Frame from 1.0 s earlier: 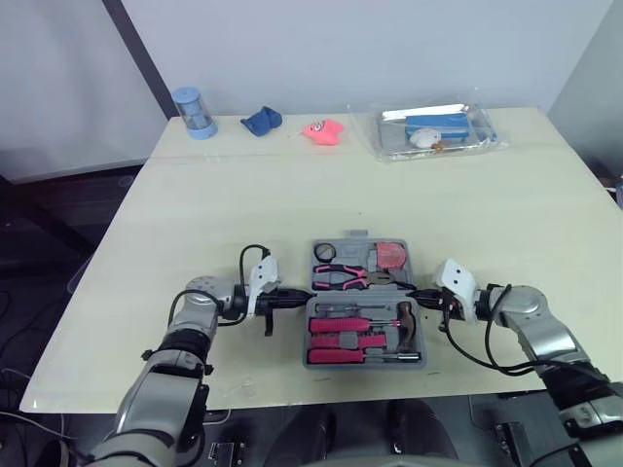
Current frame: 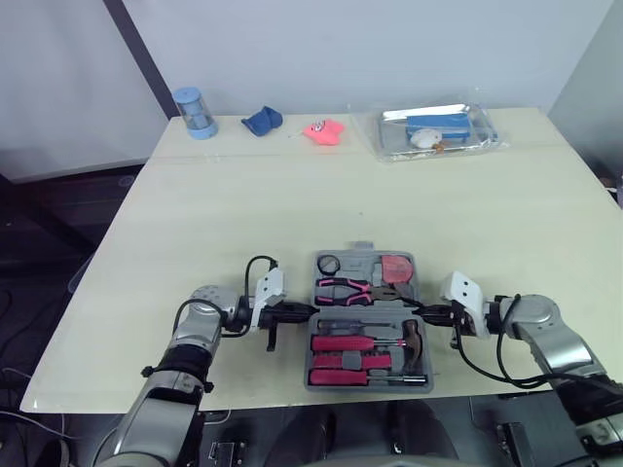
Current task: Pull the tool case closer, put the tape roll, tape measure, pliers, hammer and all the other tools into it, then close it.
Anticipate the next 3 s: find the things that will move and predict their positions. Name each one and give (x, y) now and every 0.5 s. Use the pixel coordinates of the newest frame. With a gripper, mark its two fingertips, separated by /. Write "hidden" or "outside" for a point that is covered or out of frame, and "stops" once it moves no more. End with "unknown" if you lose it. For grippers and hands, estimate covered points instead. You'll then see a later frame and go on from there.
left gripper: (319, 310)/(312, 315) (321, 313)/(314, 317) (322, 315)/(315, 319) (320, 319)/(314, 322) (311, 327)/(305, 331) (319, 344)/(313, 348) (328, 361)/(321, 364)
right gripper: (412, 311)/(418, 313) (413, 312)/(419, 314) (415, 313)/(421, 315) (419, 311)/(426, 308) (427, 295)/(437, 276) (409, 284)/(417, 272) (391, 273)/(396, 268)

